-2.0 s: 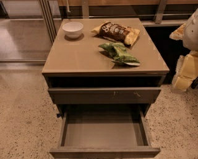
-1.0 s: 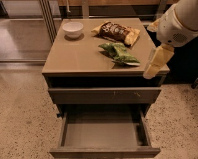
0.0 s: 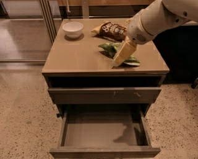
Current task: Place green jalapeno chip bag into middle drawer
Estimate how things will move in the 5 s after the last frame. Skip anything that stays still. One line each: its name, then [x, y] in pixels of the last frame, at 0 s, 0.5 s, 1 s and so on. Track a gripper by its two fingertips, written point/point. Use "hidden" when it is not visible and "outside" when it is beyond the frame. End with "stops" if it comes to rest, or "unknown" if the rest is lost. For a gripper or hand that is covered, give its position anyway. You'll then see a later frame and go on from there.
green jalapeno chip bag: [119, 54] [119, 54] [119, 54] [119, 54] [119, 54] [118, 53] [116, 51] [115, 56] [114, 69] [112, 76] [110, 79]
robot gripper: [114, 65]/[125, 21] [116, 67]/[126, 24] [120, 71]/[129, 30] [120, 72]/[129, 37] [118, 68]/[125, 45] [117, 64]/[121, 51] [118, 61]/[121, 53] [121, 64]/[123, 56] [127, 71]/[124, 62] [125, 77]/[122, 68] [123, 80]/[119, 71]

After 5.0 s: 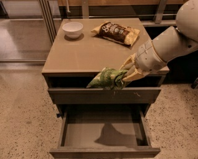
green jalapeno chip bag: [110, 79] [105, 93] [106, 107] [106, 110] [106, 113] [106, 119] [106, 126] [107, 130] [108, 130] [109, 129] [110, 126]
robot gripper: [123, 80]/[119, 71] [119, 95]/[115, 85] [120, 111]/[116, 102] [119, 114]/[116, 105] [119, 118]/[116, 109] [117, 125]/[115, 116] [117, 132]/[114, 124] [117, 135]/[115, 127] [117, 135]/[116, 128] [118, 135]/[117, 127] [119, 131]/[117, 124]

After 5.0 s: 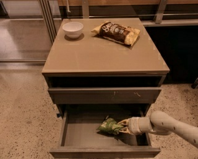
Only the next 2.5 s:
green jalapeno chip bag: [110, 126] [110, 126] [110, 126] [110, 128] [111, 131] [111, 131]
robot gripper: [119, 131]/[117, 124] [118, 130]/[116, 124] [118, 132]/[115, 122] [118, 134]/[115, 120] [119, 142]/[117, 113] [123, 143]/[121, 110]

